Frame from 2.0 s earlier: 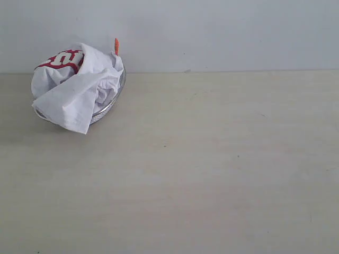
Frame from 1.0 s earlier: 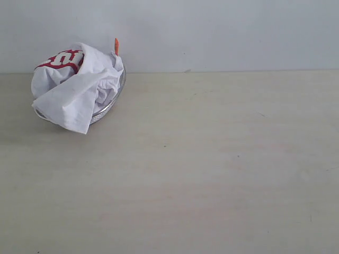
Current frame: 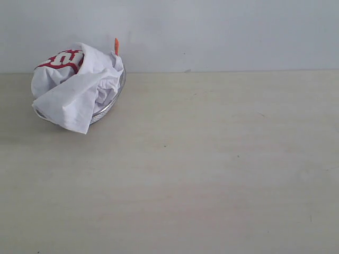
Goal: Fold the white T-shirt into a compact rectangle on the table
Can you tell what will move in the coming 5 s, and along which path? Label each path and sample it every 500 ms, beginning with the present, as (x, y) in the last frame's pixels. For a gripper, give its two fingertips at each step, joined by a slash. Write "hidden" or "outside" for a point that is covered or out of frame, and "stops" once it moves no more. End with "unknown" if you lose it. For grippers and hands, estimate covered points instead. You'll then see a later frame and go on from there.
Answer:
white T-shirt with red lettering: (77, 86) (77, 86) (77, 86) (77, 86) (79, 86) (74, 74) (71, 57) (74, 47) (81, 42) (90, 48) (97, 74)
robot's left gripper: outside outside outside (51, 70)/(73, 74) (78, 88)/(95, 94) (78, 57)/(81, 58) outside outside outside outside outside

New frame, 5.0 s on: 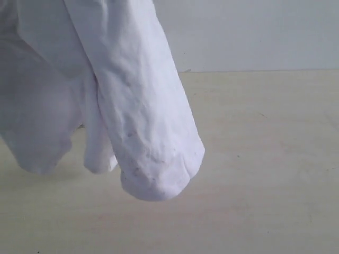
white T-shirt with red lettering: (97, 74) (103, 99) (135, 121) (151, 143) (161, 158) (159, 163) (158, 165) (165, 161) (176, 156) (180, 158) (180, 158)
robot's left gripper: outside outside (146, 24)/(149, 25) (187, 69)/(192, 72) (170, 48)/(190, 61) (120, 105)/(122, 106) (120, 113)/(122, 114) (120, 113)/(122, 113) (120, 113)/(122, 113) (120, 113)/(122, 113) (118, 112)/(119, 112)
robot's right gripper: outside outside (276, 40)/(276, 40) (261, 55)/(261, 55) (234, 72)/(269, 65) (173, 131)/(197, 113) (175, 137)/(188, 125) (241, 82)/(241, 82) (329, 84)/(329, 84) (318, 86)/outside (216, 117)/(242, 121)

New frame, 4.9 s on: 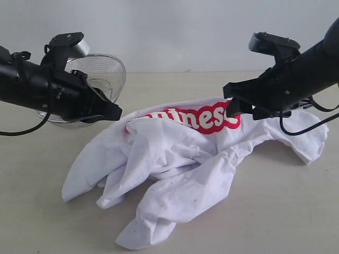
white T-shirt with red lettering: (180, 158) (180, 158) (180, 158) (179, 159) (179, 160) (180, 160) (180, 160) (180, 160) (180, 160) (185, 159) (203, 163)
robot's left gripper: (119, 113)/(120, 114) (119, 114)/(121, 115) (121, 117)/(122, 118) (121, 117)/(123, 118) (121, 117)/(123, 118) (119, 107)/(121, 108) (118, 101)/(120, 102) stops
robot's right gripper: (226, 113)/(251, 116) (175, 178)/(204, 180) (165, 183)/(195, 187) (170, 186)/(199, 191) (188, 205)/(189, 205) (228, 197)/(229, 197) (228, 182)/(245, 184) (206, 179)/(233, 186) (204, 180)/(221, 186) (238, 178)/(238, 178) (306, 161)/(321, 161)

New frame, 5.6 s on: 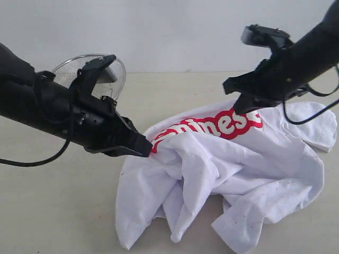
white T-shirt with red lettering: (225, 167) (225, 167) (225, 167) (225, 167) (225, 167) (220, 166) (216, 165) (215, 164) (215, 164) (214, 164) (211, 159)
robot's left gripper: (149, 151)/(151, 151) (149, 159)/(151, 159) (149, 159)/(151, 159) (147, 165)/(148, 166) (132, 187)/(134, 188) (148, 166)/(150, 167) (124, 140)/(126, 141) (129, 96)/(131, 97) (137, 127)/(139, 127) (137, 129)/(139, 129) (137, 126)/(139, 126)
robot's right gripper: (233, 111)/(233, 111) (210, 124)/(210, 124) (219, 153)/(219, 153) (203, 138)/(203, 138) (182, 134)/(182, 134) (184, 135)/(184, 135) (184, 133)/(184, 133) (186, 133)/(187, 133) (220, 112)/(220, 112) (216, 119)/(216, 119) (212, 115)/(212, 115)

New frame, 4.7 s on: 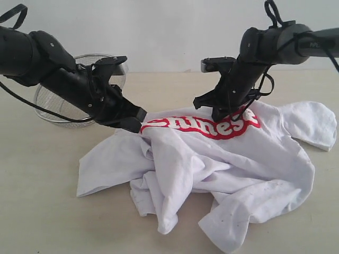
white T-shirt with red lettering: (214, 164) (208, 155) (206, 146) (207, 144) (207, 144) (207, 144) (207, 144) (207, 145) (216, 152) (221, 160) (221, 163)
robot's left gripper: (137, 129)/(139, 129) (137, 116)/(139, 117) (137, 110)/(139, 111) (132, 105)/(134, 105) (142, 135)/(143, 135) (134, 148)/(136, 149) (133, 146)/(135, 147) (133, 146)/(135, 146) (134, 148)/(135, 149) stops
robot's right gripper: (214, 120)/(214, 120) (210, 109)/(210, 109) (213, 89)/(213, 89) (253, 97)/(253, 97) (265, 204)/(283, 207) (248, 191)/(283, 204) (232, 196)/(257, 208) (243, 205)/(243, 205) (301, 197)/(301, 197) outside (308, 219)/(308, 219)

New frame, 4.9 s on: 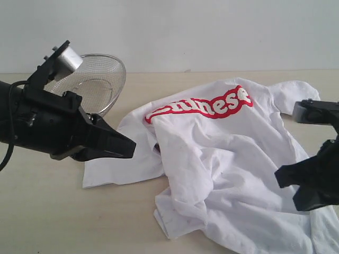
robot's right gripper: (302, 203)/(304, 203) (302, 232)/(334, 230) (313, 253)/outside outside (327, 252)/(328, 252) outside (323, 247)/outside (321, 240)/outside (320, 247)/outside (331, 247)/(333, 246) outside

